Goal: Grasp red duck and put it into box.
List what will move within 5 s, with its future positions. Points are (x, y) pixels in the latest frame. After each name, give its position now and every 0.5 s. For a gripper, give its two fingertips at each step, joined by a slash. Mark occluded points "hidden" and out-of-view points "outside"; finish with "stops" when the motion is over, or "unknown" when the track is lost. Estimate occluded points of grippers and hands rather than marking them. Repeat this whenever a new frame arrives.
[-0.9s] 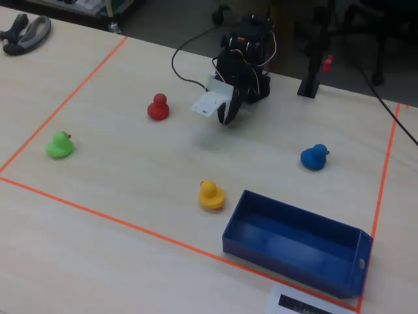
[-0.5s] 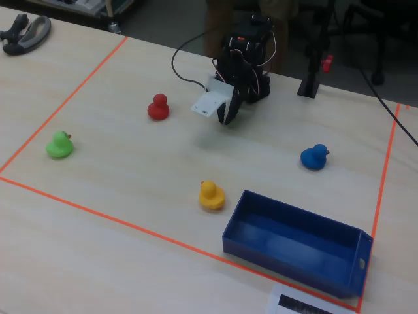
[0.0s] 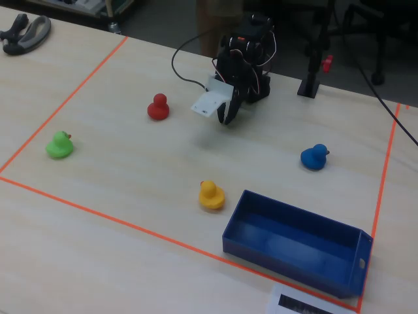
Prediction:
gripper: (223, 125)/(224, 125) (223, 125)/(224, 125) (223, 125)/(224, 125) (223, 125)/(224, 125) (183, 93)/(184, 93) (150, 41)/(150, 49) (136, 54)/(136, 69) (126, 76)/(129, 94) (142, 92)/(147, 110) (150, 101)/(156, 118) (152, 105)/(159, 122)

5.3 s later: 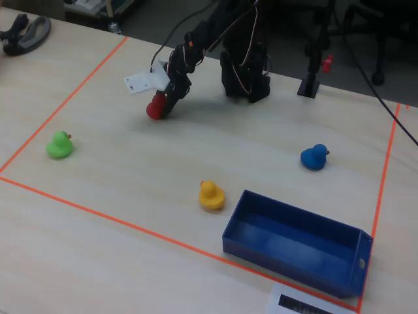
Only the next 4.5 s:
red rubber duck: (157, 107) (202, 107) (247, 107) (272, 153) (296, 199) (301, 225) (292, 237) stops
gripper: (155, 109)/(159, 116) (156, 107)/(157, 110) (244, 112)/(249, 114) (283, 161)/(289, 161) (311, 218)/(319, 219) (294, 230)/(302, 232) (273, 223)/(295, 229) (253, 133)/(253, 133) (223, 120)/(223, 120) (229, 132)/(229, 132)

